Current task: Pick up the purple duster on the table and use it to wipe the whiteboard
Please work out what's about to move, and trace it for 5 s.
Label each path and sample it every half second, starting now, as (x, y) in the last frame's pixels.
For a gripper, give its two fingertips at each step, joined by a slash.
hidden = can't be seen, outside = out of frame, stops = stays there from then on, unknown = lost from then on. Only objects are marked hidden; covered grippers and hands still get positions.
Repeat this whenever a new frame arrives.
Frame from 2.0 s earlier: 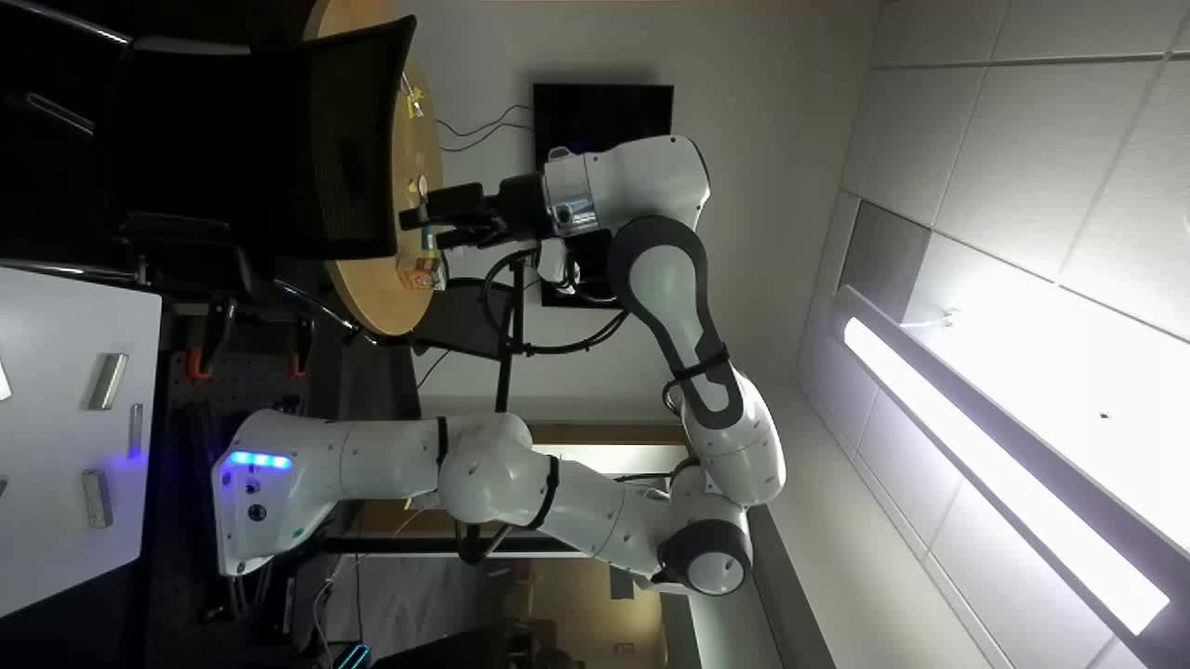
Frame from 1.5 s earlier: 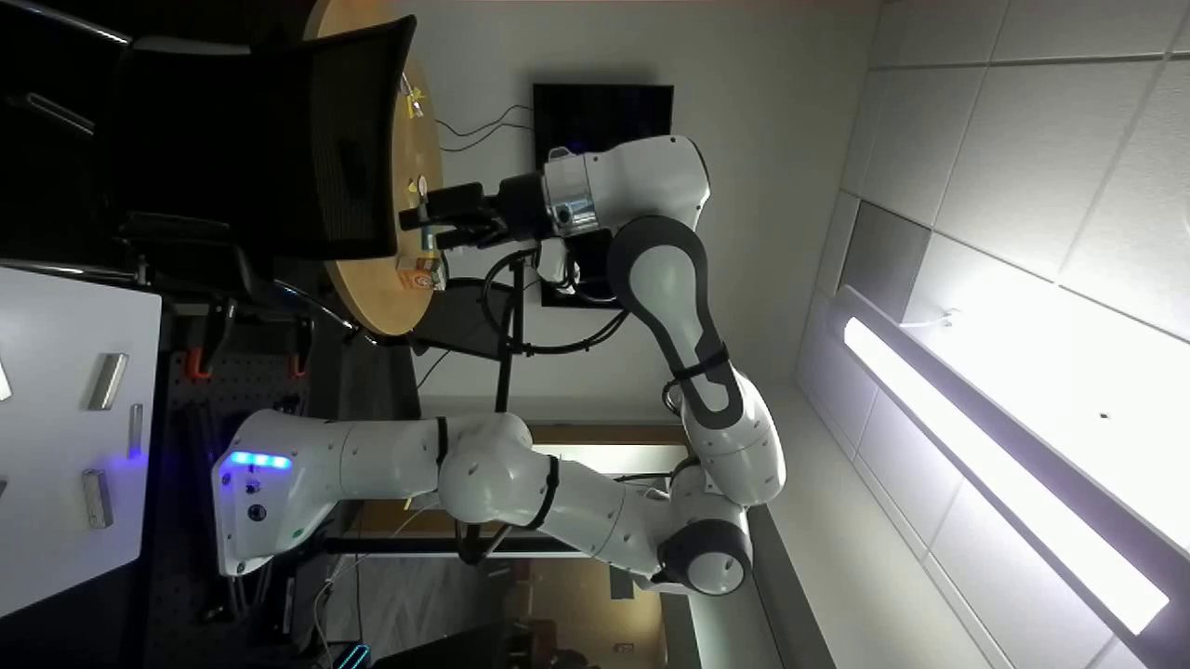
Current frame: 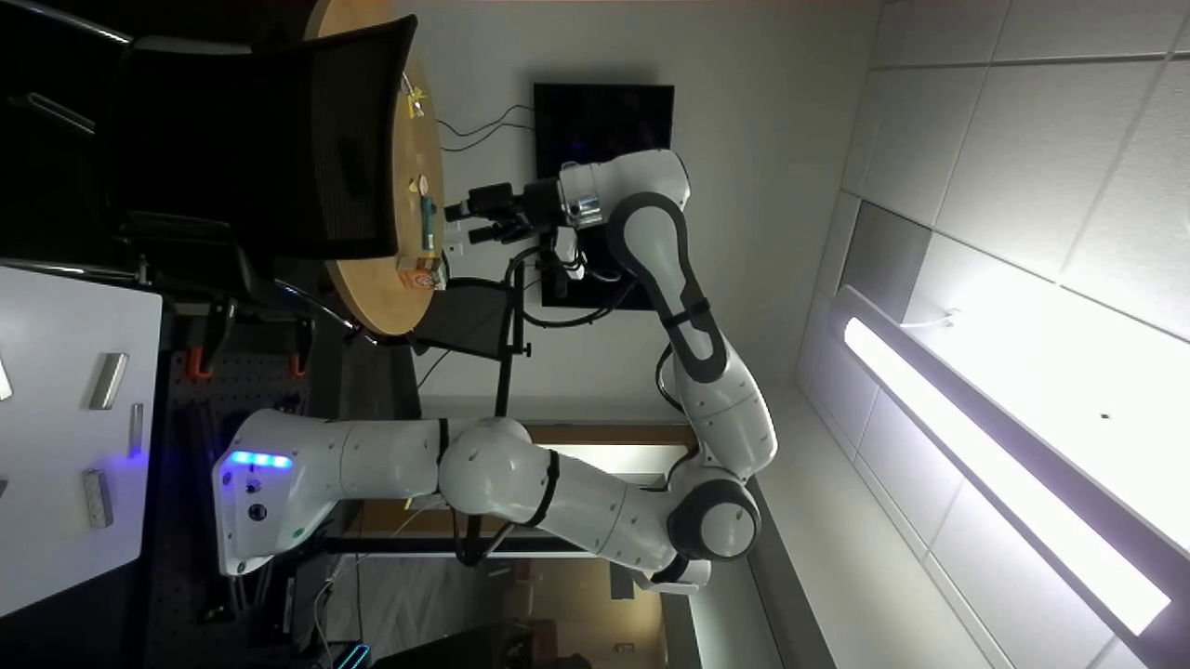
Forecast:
gripper: (468, 235)/(446, 214) (494, 198)/(477, 181) (502, 179)/(486, 162) (495, 192)/(480, 171) (493, 206)/(480, 188) (485, 180)/(475, 180) (475, 161)/(466, 168) (468, 168)/(459, 175) (441, 183)/(430, 190) (425, 184)/(414, 195) (410, 174)/(397, 185)

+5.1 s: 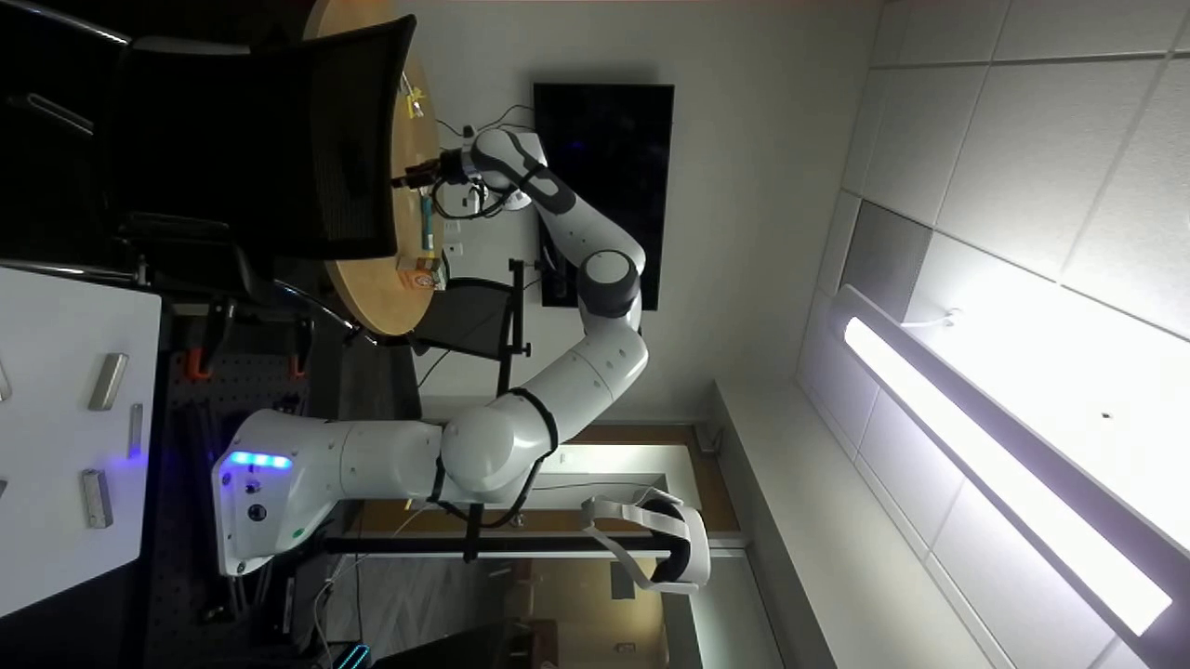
purple duster: hidden hidden hidden hidden hidden hidden hidden hidden (404, 136) (450, 105) hidden
gripper: (408, 173)/(395, 184) (399, 171)/(384, 180) (391, 173)/(377, 182) (381, 173)/(367, 182) (374, 167)/(359, 176) (362, 164)/(345, 174) (360, 161)/(350, 167) (360, 158)/(350, 164) (397, 136)/(385, 139) (457, 100)/(445, 102) (486, 65)/(473, 68)

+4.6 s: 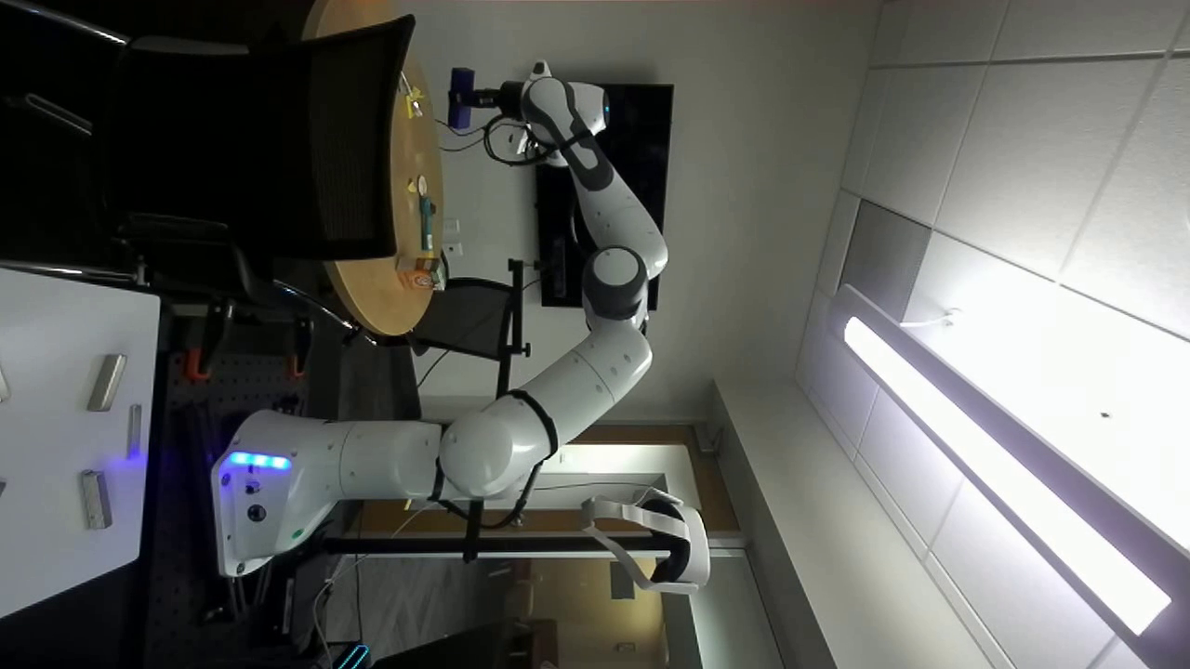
gripper: (464, 95)/(452, 97) (491, 56)/(477, 59) (518, 1)/(501, 3) outside outside outside outside outside outside outside outside

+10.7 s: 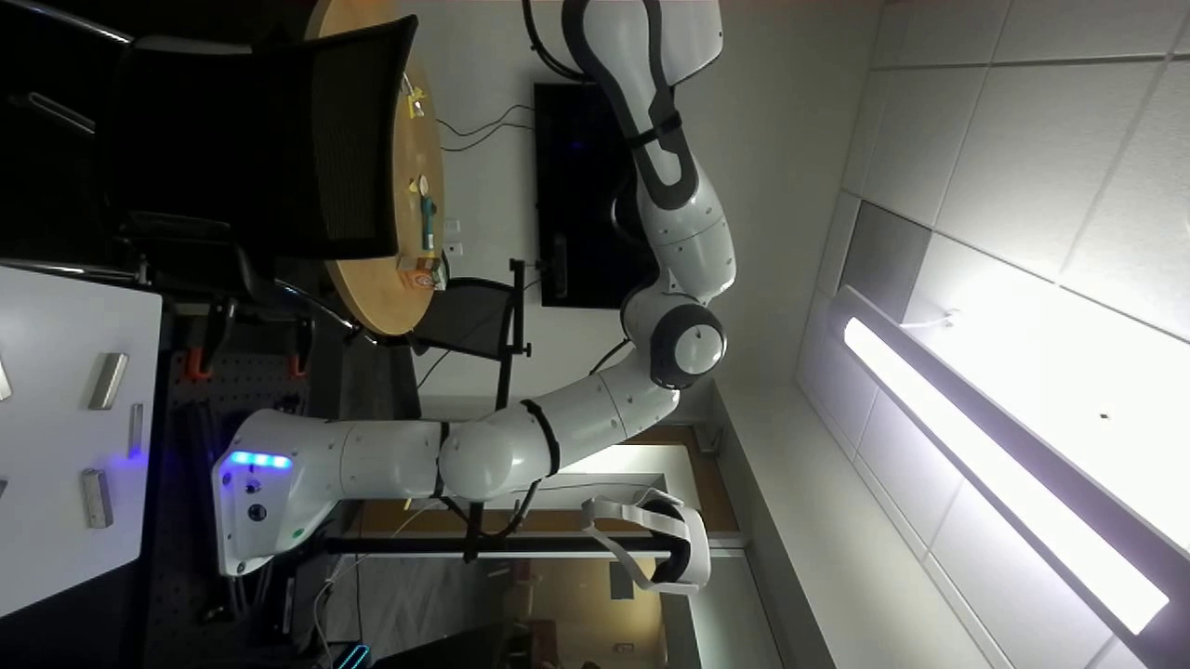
purple duster: hidden hidden hidden (513, 72) (489, 142) (454, 201) (432, 204) (413, 201) (400, 197) hidden hidden
gripper: outside outside outside (537, 21)/(524, 2) (503, 154)/(492, 139) (460, 201)/(452, 188) (437, 205)/(429, 194) (416, 199)/(406, 189) (403, 194)/(392, 184) (391, 191)/(381, 181) (385, 192)/(374, 183)

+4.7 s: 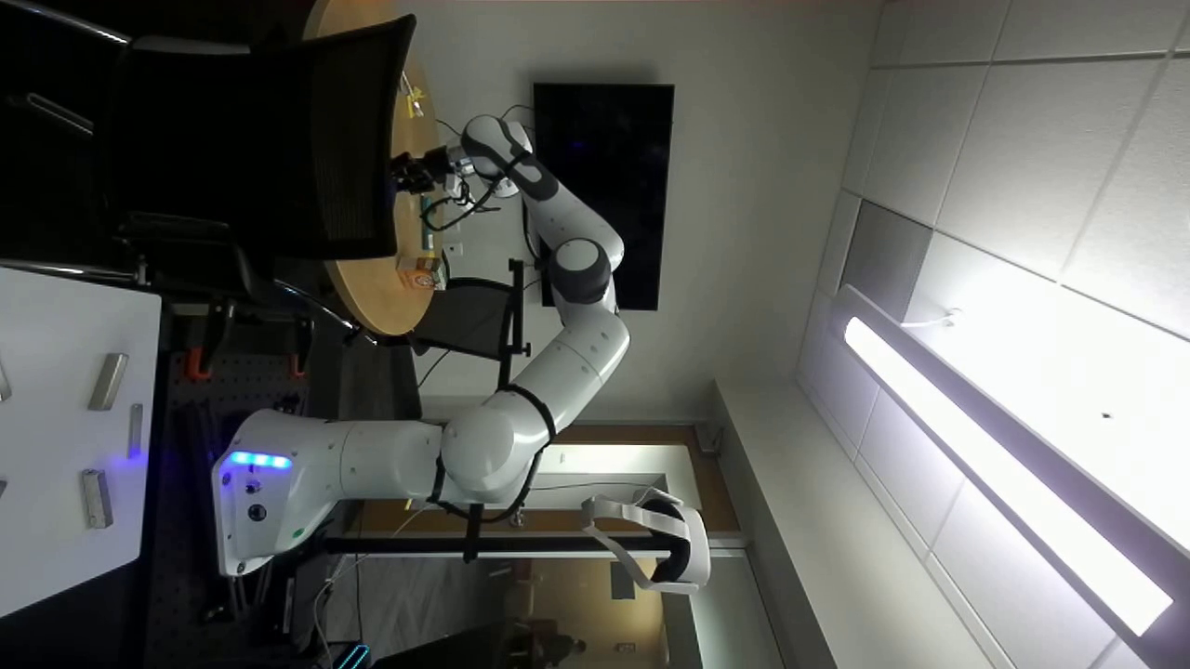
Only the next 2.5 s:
gripper: (388, 191)/(377, 181) (381, 193)/(370, 184) (379, 194)/(367, 186) (387, 195)/(367, 182) (405, 183)/(386, 170) (461, 162)/(444, 147)

